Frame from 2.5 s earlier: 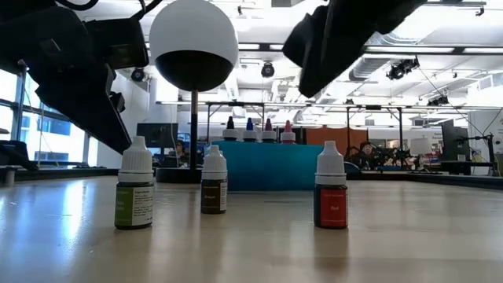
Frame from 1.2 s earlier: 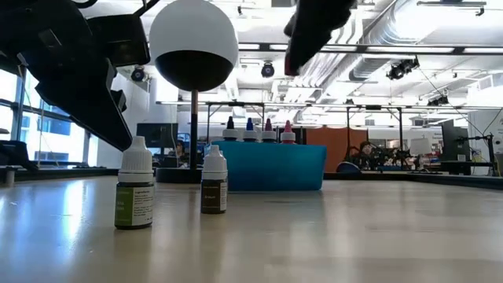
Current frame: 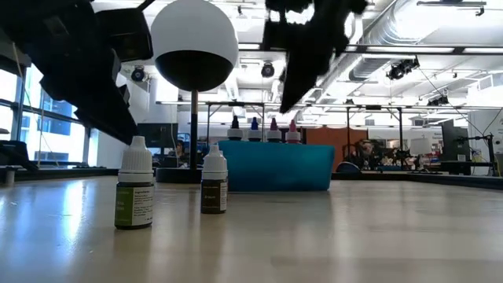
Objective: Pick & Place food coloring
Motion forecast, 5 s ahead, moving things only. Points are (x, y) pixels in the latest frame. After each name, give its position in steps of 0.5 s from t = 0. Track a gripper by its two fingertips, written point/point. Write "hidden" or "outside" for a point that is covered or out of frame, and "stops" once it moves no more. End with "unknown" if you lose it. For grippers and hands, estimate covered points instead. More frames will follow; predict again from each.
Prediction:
orange-label food coloring bottle: (220, 177) (220, 177) (222, 177) (244, 129) hidden hidden hidden hidden hidden hidden hidden
brown-label food coloring bottle: (214, 182) (214, 182) (214, 182) (214, 182) (214, 182) (214, 182) (214, 182) (214, 182) (214, 182) (227, 155) (258, 89)
robot's left gripper: (141, 144)/(137, 137) (193, 145)/(189, 138) (232, 190)/(228, 189) (258, 140)/(258, 139) (286, 132)/(290, 131) (280, 162)/(285, 163) (240, 79)/(239, 65) outside (12, 47)/outside (13, 67)/outside (24, 62)/outside
robot's right gripper: (284, 112)/(281, 116) (350, 91)/(338, 100) (369, 155)/(356, 159) (369, 156)/(357, 160) (367, 152)/(355, 158) (359, 150)/(350, 156) (360, 151)/(351, 156) (351, 139)/(342, 146) (270, 118)/(262, 130) (205, 185)/(209, 184) (222, 130)/(222, 134)

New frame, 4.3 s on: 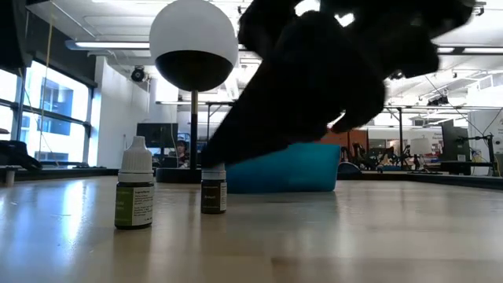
brown-label food coloring bottle: (214, 182) (246, 116) (274, 78) (284, 137) hidden hidden hidden hidden hidden hidden hidden
green-label food coloring bottle: (135, 186) (135, 186) (135, 186) (135, 186) (136, 186) (147, 184) (142, 188) (81, 207) (77, 204) (60, 201) (44, 200)
robot's left gripper: (16, 67)/outside (22, 65)/outside (39, 59)/(10, 50) (133, 54)/(120, 35) (136, 160)/(114, 158) (157, 177)/(134, 177) (193, 172)/(182, 170) (153, 173)/(144, 170) (122, 184)/(94, 185) (112, 196)/(78, 198) (59, 173)/(40, 175)
robot's right gripper: (204, 159)/(208, 160) (206, 185)/(207, 186) (273, 62)/(274, 64) (281, 134)/(284, 135) (281, 136)/(283, 138) (282, 138)/(285, 139) (284, 112)/(284, 117) (304, 38)/(301, 46) (316, 37)/(312, 46) stops

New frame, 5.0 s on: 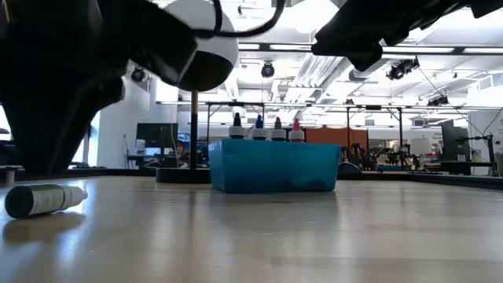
green-label food coloring bottle: (44, 200) (34, 200) (31, 199) (35, 198) (211, 130) hidden hidden hidden hidden hidden hidden
robot's left gripper: (59, 173)/(40, 175) (72, 216)/(58, 222) (77, 217)/(54, 223) (87, 213)/(82, 215) (231, 134)/(232, 134) (294, 125)/(297, 125) (277, 157)/(284, 158) (252, 21)/(255, 13) outside outside outside
robot's right gripper: (317, 39)/(313, 48) (319, 39)/(315, 49) (319, 39)/(315, 48) (318, 39)/(314, 48) (338, 26)/(330, 39) (487, 145)/(472, 151) (489, 133)/(470, 140) (441, 27)/(425, 47) outside outside outside

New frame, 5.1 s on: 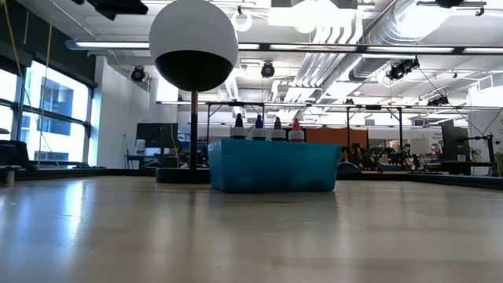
robot's left gripper: (148, 8)/(141, 1) (152, 50)/(148, 42) (123, 51)/(116, 44) (119, 57)/(110, 52) (117, 60)/(107, 56) stops
robot's right gripper: outside outside outside outside outside (493, 14)/(469, 26) (484, 18)/(461, 30) (486, 18)/(463, 29) (486, 18)/(463, 30) (486, 18)/(463, 30) (434, 42)/(421, 50)

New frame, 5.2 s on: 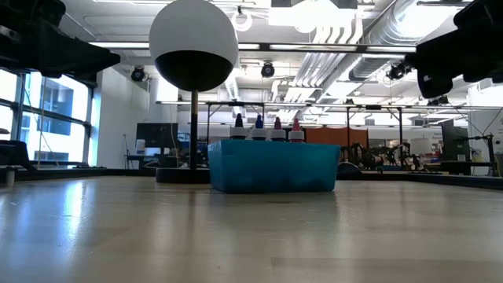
robot's right gripper: (416, 52)/(407, 59) (403, 60)/(397, 66) stops

